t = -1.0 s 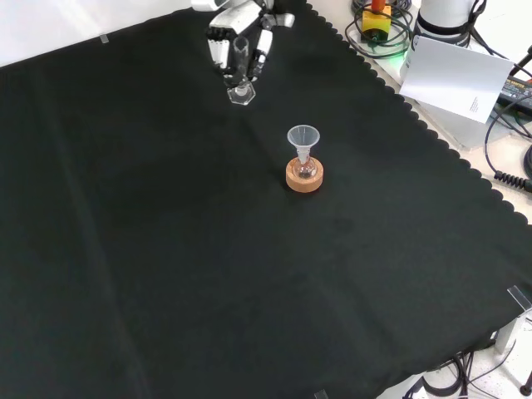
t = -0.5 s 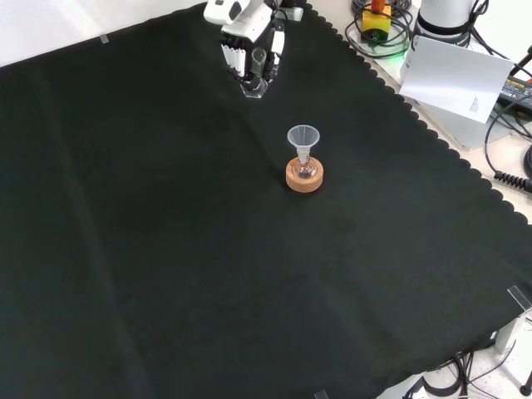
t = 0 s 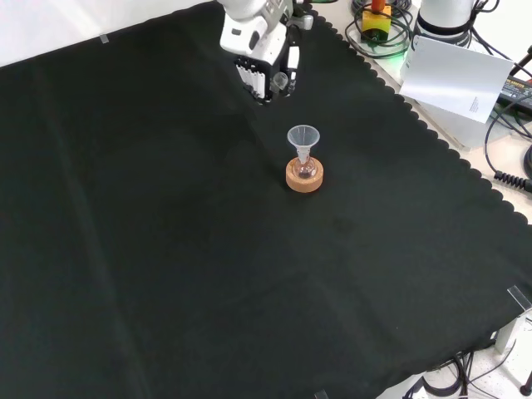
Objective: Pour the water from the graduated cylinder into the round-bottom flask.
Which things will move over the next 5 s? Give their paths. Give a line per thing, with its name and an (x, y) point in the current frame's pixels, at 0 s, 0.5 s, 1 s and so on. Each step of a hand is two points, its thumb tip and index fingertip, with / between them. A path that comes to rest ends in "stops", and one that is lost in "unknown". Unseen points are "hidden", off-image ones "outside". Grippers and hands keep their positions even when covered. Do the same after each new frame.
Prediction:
clear graduated cylinder: (272, 83) (282, 88) (285, 91) (286, 94) (288, 97) (289, 98) stops
five-fingered robot hand: (287, 91)/(268, 96) (296, 95)/(277, 103) (299, 98)/(281, 106) (301, 100)/(282, 109) (302, 102)/(284, 112) (303, 102)/(285, 112) (306, 102)/(288, 113) (308, 102)/(290, 113) (306, 101)/(288, 111) stops

